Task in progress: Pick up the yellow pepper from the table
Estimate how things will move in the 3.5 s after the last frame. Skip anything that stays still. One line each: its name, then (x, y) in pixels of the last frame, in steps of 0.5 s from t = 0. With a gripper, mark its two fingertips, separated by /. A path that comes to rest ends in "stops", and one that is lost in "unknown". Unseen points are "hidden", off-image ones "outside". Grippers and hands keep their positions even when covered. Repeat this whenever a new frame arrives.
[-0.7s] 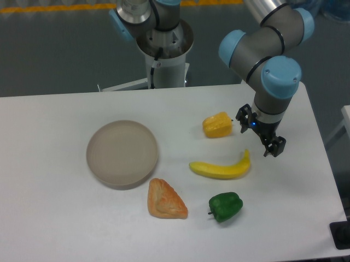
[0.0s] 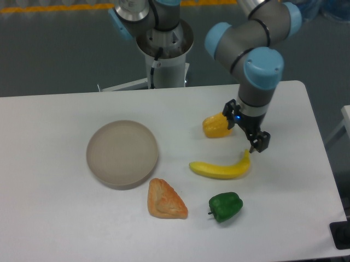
yellow bell pepper: (218, 125) (218, 125) (218, 125) (218, 125) (222, 126) (231, 129) (242, 140) (246, 153)
gripper: (252, 150)/(231, 129) (234, 141)/(222, 117) (228, 133)/(216, 110) (223, 135)/(212, 113) (221, 133)/(214, 120) (234, 129)/(228, 119) (254, 145)/(243, 136) (251, 155)/(242, 147)

